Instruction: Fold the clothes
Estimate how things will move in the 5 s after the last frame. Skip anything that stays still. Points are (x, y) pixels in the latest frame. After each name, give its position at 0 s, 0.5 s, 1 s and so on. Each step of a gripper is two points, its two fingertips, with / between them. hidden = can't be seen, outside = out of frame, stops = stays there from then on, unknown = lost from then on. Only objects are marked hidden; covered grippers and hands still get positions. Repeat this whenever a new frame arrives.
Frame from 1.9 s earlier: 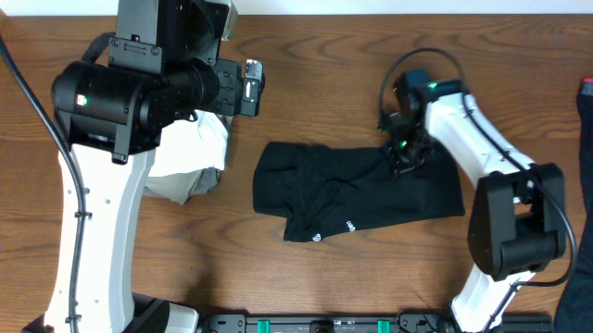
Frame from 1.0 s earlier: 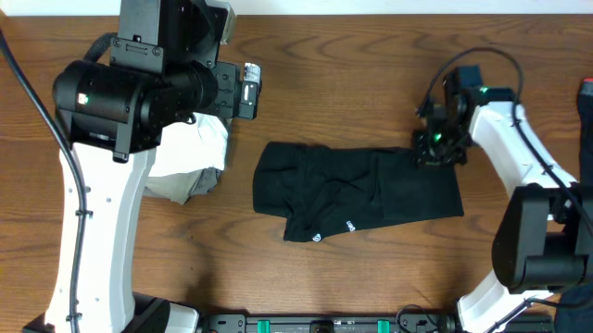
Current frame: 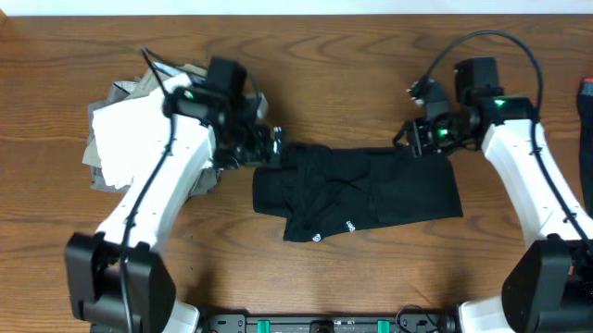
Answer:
black shirt: (356, 189) (360, 189) (364, 190) (368, 191) (372, 191) (376, 191) (379, 191) (380, 191) (380, 191) (382, 191) (360, 188)
robot's left gripper: (246, 158)/(287, 158) (263, 183)/(297, 182) (290, 191)/(317, 192) (277, 197)/(306, 195) (258, 188)/(288, 184) (294, 195)/(318, 197) (302, 190)/(328, 190) (299, 198)/(327, 193) (299, 201)/(328, 194) (315, 201)/(324, 201) (292, 202)/(292, 202)
robot's right gripper: (396, 141)/(409, 139) (409, 138)/(422, 138) (409, 140)/(421, 140) (409, 140)/(421, 140) (409, 140)/(421, 140) (409, 140)/(421, 140) (409, 141)/(421, 140) (404, 180)/(404, 180) (394, 201)/(394, 201) (393, 200)/(394, 200) (399, 191)/(399, 192)

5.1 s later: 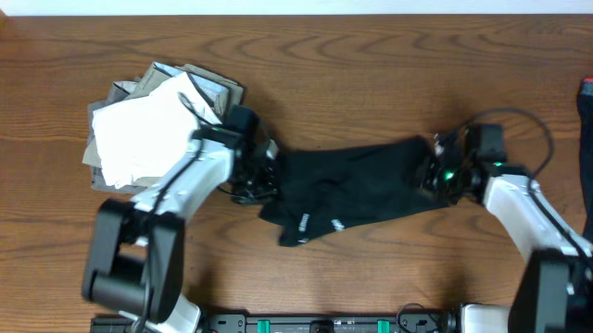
black shirt: (354, 187) (310, 165) (335, 172) (345, 170) (336, 168) (336, 169) (336, 170) (339, 175) (343, 178) stops
robot's left gripper: (280, 197)/(281, 197) (264, 147)/(266, 147) (323, 160)/(324, 160) (354, 156)/(379, 164) (295, 148)/(327, 152) (274, 147)/(310, 151) (287, 181)/(317, 183) (289, 218)/(295, 218) (273, 185)/(310, 184) (306, 179)/(336, 174) (327, 182)/(329, 182)
robot's right gripper: (405, 177)/(406, 178) (416, 151)/(418, 152) (418, 153)/(420, 154) (419, 156)/(421, 157) (374, 150)/(380, 149) (356, 181)/(360, 180) (361, 190)/(365, 190) (362, 191)/(367, 191) (367, 192)/(374, 193) (367, 193)/(375, 194) (372, 194)/(379, 195)

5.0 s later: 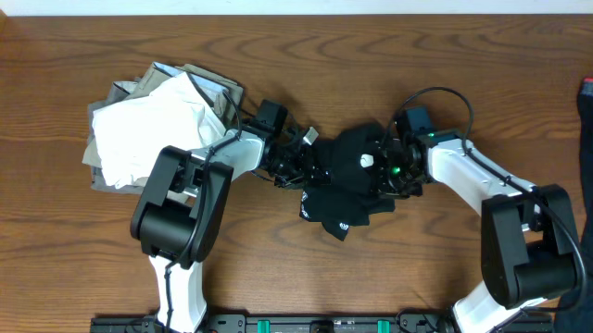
black shirt: (347, 179) (273, 111) (199, 119) (169, 122) stops
robot's left gripper: (327, 182)/(329, 182) (250, 113)/(252, 113) (129, 129)/(144, 123) (108, 138)/(143, 119) (109, 168)/(173, 172) (97, 181)/(164, 182) stops
robot's right gripper: (372, 194)/(379, 195) (406, 136)/(419, 136) (408, 153)/(418, 154) (406, 134)/(424, 132) (408, 135)/(460, 118) (396, 160)/(442, 142) (399, 144)/(448, 122) (402, 166)/(454, 136) (398, 207)/(447, 180) (386, 208)/(429, 184) (384, 209)/(425, 187)

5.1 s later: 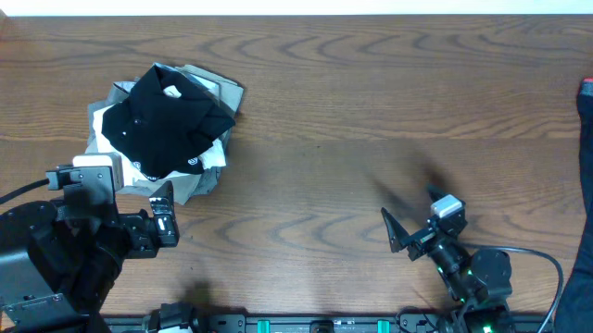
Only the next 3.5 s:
robot's left gripper: (97, 181)/(164, 182) (98, 183)/(165, 185) (106, 161)/(173, 167) (143, 185)/(199, 192) (159, 183)/(211, 192) (169, 183)/(218, 191) stops

